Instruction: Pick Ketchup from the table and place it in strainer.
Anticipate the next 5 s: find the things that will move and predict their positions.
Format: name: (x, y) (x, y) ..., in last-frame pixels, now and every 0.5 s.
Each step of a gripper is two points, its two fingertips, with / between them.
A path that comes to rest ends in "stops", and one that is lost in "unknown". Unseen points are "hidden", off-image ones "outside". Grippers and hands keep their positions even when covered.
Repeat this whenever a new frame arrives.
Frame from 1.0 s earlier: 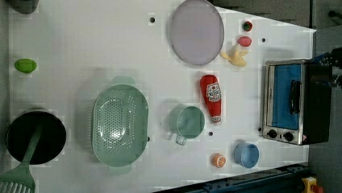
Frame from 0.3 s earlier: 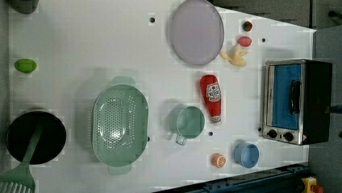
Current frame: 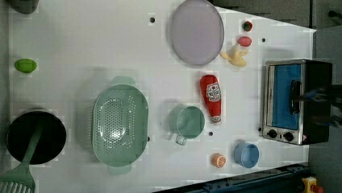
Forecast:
red ketchup bottle: (212, 97) (212, 97) (212, 97) (212, 97) (211, 96) (215, 96) (235, 95) (268, 89) (249, 93) (201, 103) (154, 113)
robot gripper: (296, 99)/(312, 119) (246, 99)/(264, 106) (236, 93)/(255, 94) (215, 98)/(234, 98) (205, 101)/(223, 101) (207, 103)/(222, 102) (225, 101)/(243, 101) (252, 95)/(276, 97) (232, 99)/(257, 101) (185, 108)/(208, 110) (138, 118)/(160, 119)

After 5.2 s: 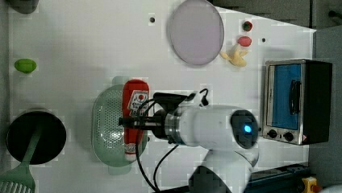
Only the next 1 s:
red ketchup bottle: (135, 117) (128, 120) (121, 123)
robot gripper: (120, 122)/(141, 123) (148, 110)/(169, 114) (177, 98)/(197, 105)

